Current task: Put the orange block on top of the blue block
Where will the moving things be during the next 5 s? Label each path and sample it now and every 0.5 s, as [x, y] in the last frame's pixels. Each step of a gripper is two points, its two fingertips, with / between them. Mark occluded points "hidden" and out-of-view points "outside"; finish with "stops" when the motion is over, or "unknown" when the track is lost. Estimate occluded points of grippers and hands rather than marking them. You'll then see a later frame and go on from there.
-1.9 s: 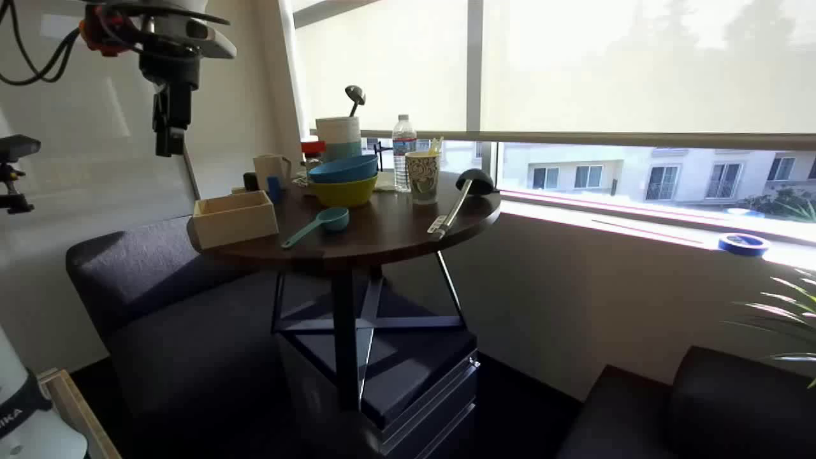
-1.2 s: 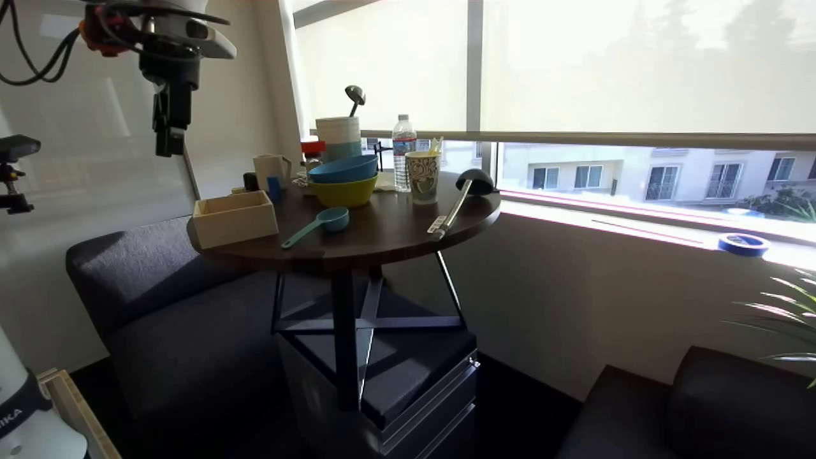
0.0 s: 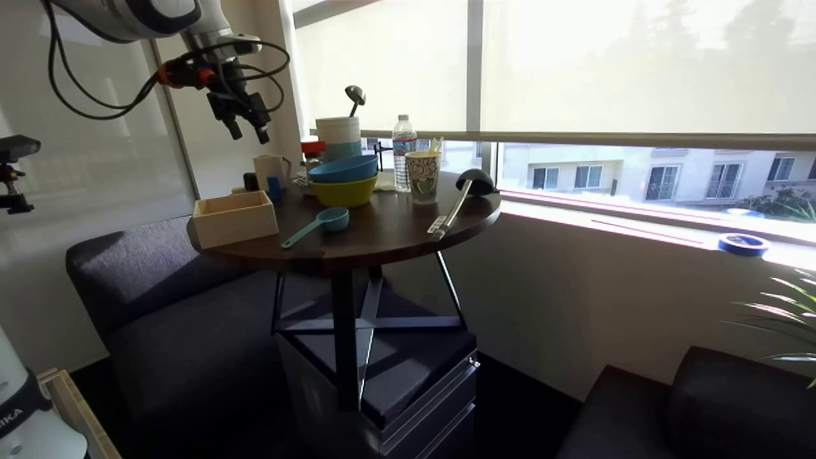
gripper: [264, 142]/[240, 138] [285, 139]/[260, 135] [293, 138]/[269, 133] [313, 134]/[291, 129] [327, 137]/[305, 131] [334, 138]/[314, 133] [333, 142]/[314, 138] [331, 141]/[310, 136] [332, 142]/[310, 136] [329, 145]/[313, 141] [325, 146]/[317, 144]

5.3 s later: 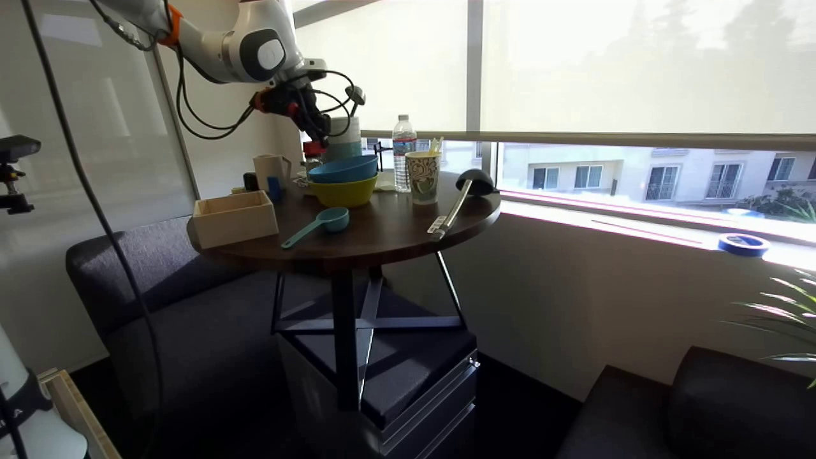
orange block: [315, 147] [303, 138] [281, 141] [266, 154] [266, 161] [267, 164] [268, 168] stops
gripper: [325, 146]/[317, 144] [317, 134]/[309, 132] [290, 138]/[281, 137] [277, 154]/[268, 154] [277, 158]/[268, 158] [280, 162]/[271, 161] [279, 165]/[270, 165] stops

